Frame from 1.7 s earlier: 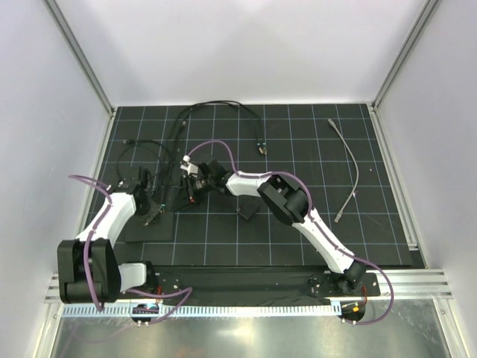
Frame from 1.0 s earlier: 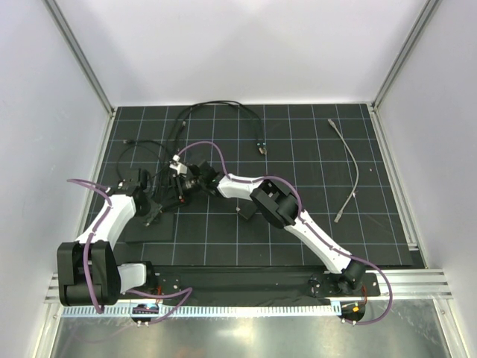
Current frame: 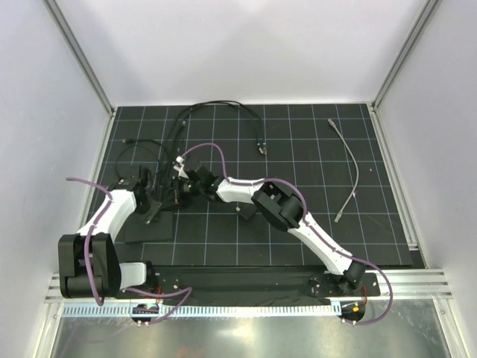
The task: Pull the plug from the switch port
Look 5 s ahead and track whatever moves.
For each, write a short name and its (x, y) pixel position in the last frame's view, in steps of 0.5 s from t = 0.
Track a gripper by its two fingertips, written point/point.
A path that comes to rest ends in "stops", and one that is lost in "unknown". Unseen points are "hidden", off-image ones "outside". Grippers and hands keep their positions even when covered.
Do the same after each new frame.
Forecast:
long black cable with gold plugs: (204, 136) (203, 135) (206, 137) (211, 142) (215, 145) (215, 145) (215, 145) (216, 144) (221, 142) (252, 145) (341, 159)
left gripper: (147, 223)/(160, 207) (147, 221)/(160, 205) (147, 221)/(160, 205) (146, 221)/(160, 206) (146, 220)/(160, 206) (147, 218)/(164, 204) (149, 217)/(167, 202) stops
right gripper: (162, 208)/(161, 202) (162, 203)/(162, 199) (185, 176)/(185, 172) (221, 146)/(221, 143) (244, 131)/(244, 127) (222, 151)/(220, 147) (200, 170)/(195, 166) (189, 180)/(184, 176) (195, 177)/(192, 174) (226, 173)/(223, 171) (306, 167)/(304, 165)

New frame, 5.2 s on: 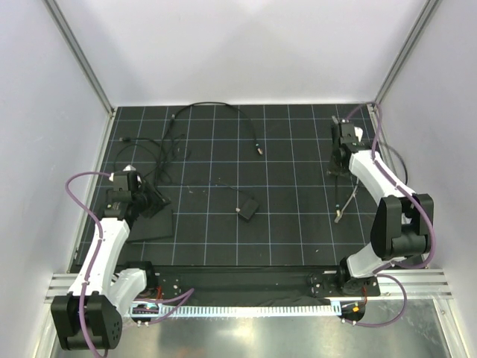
long black cable with gold plugs: (367, 170) (364, 186) stops
left gripper: (150, 216)/(169, 201) (139, 216)/(155, 201) (131, 225)/(145, 209) (133, 230)/(146, 213) (134, 233)/(147, 215) (135, 235)/(148, 216) (136, 235)/(149, 216) (137, 235)/(150, 216) (137, 235)/(150, 216) (137, 232)/(150, 214) (137, 229)/(150, 211)
right gripper: (332, 175)/(329, 173) (302, 160)/(290, 155) (185, 179)/(180, 168) (172, 199)/(168, 188) (164, 204)/(161, 193) (160, 203)/(157, 193) (158, 209)/(155, 198) (155, 213)/(153, 205) (154, 213)/(153, 207) (154, 211)/(153, 207) (154, 208)/(154, 204)

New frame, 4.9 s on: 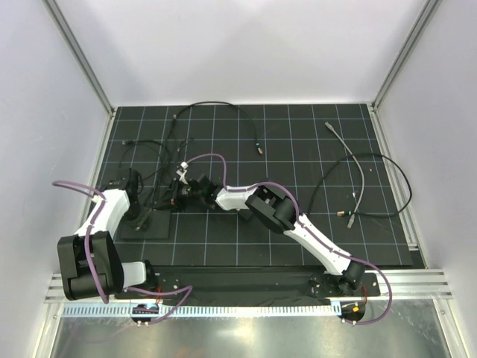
long black cable with gold plugs: (198, 137) (199, 136) (210, 137) (228, 128) (292, 124) (343, 132) (352, 136) stops
gray ethernet cable: (356, 174) (356, 174) (356, 174) (356, 174) (359, 173) (365, 171) (371, 169) stops
left gripper: (137, 229)/(150, 211) (137, 227)/(150, 209) (134, 223)/(148, 204) (134, 216)/(151, 198) (140, 210)/(158, 195) (140, 209)/(157, 195) (133, 212)/(148, 197) (123, 216)/(137, 199) stops
right gripper: (154, 208)/(154, 204) (157, 205)/(157, 202) (166, 195)/(165, 192) (196, 158)/(195, 155) (274, 145)/(273, 142) (315, 167)/(308, 162) (280, 181)/(268, 175) (196, 177)/(188, 171) (170, 191)/(165, 184) (159, 200)/(155, 190) (157, 204)/(154, 193)

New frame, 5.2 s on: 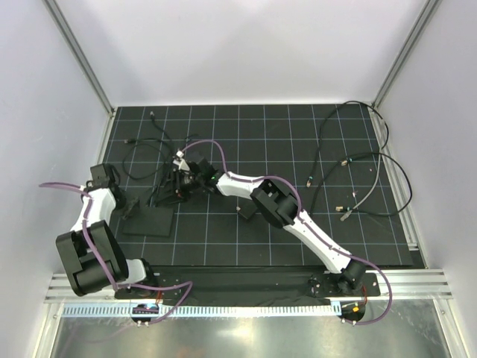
black network switch: (148, 221) (148, 221) (149, 221) (152, 222) (160, 222) stops
short black cable: (157, 160) (157, 160) (157, 160) (159, 160) (163, 160) (163, 160) (163, 160) (163, 160) (164, 157) (174, 150) (196, 135)
left gripper: (124, 218)/(138, 201) (127, 223)/(141, 204) (117, 214)/(132, 196) (122, 223)/(139, 203) (128, 226)/(144, 205) (138, 222)/(153, 207) (142, 225)/(156, 210) (141, 226)/(155, 210) (140, 224)/(154, 207) stops
right gripper: (157, 205)/(153, 195) (160, 206)/(156, 196) (163, 206)/(159, 197) (169, 208)/(164, 199) (167, 207)/(162, 198) (164, 207)/(160, 198) (164, 207)/(161, 199) (164, 205)/(162, 201) (163, 202)/(163, 199) (170, 191)/(170, 187) (190, 166)/(190, 162)

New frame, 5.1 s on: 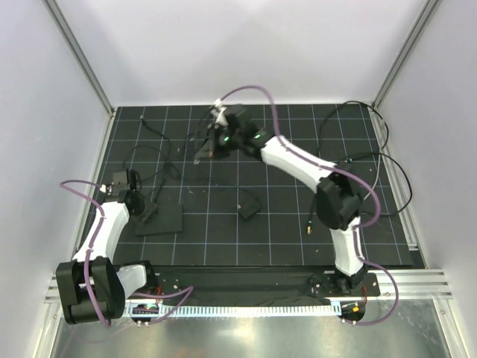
short black cable: (203, 131) (301, 127) (332, 146) (341, 163) stops
right gripper: (196, 159)/(195, 155) (272, 138)/(271, 134) (309, 170)/(307, 164) (328, 196)/(326, 184) (318, 182)/(314, 164) (266, 179)/(252, 170) (166, 187)/(162, 175) (159, 195)/(156, 184) (156, 200)/(153, 191) (155, 205)/(152, 198) (157, 208)/(154, 200)

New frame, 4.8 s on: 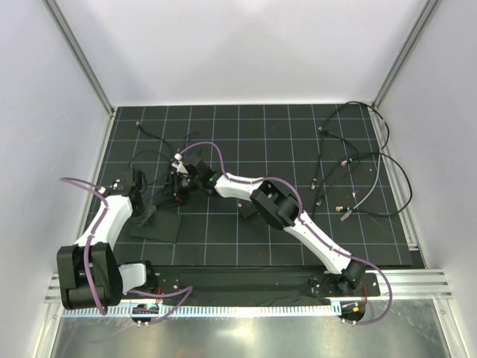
short black cable: (161, 160) (161, 160) (161, 160) (161, 160) (160, 158) (158, 154) (159, 154) (146, 166) (148, 168) stops
left gripper: (140, 225)/(154, 209) (140, 225)/(154, 209) (140, 226)/(154, 209) (140, 226)/(154, 209) (140, 223)/(153, 206) (140, 222)/(153, 206) (140, 223)/(153, 206) (143, 227)/(156, 212) (143, 226)/(156, 211) (134, 195)/(148, 178) (139, 167)/(151, 148)
right gripper: (157, 207)/(154, 199) (157, 209)/(154, 203) (156, 208)/(155, 204) (156, 207)/(155, 203) (154, 205)/(153, 201) (156, 199)/(155, 195) (176, 196)/(173, 194) (202, 164)/(197, 156) (189, 152)/(182, 148) (208, 181)/(200, 175) (232, 196)/(222, 189)

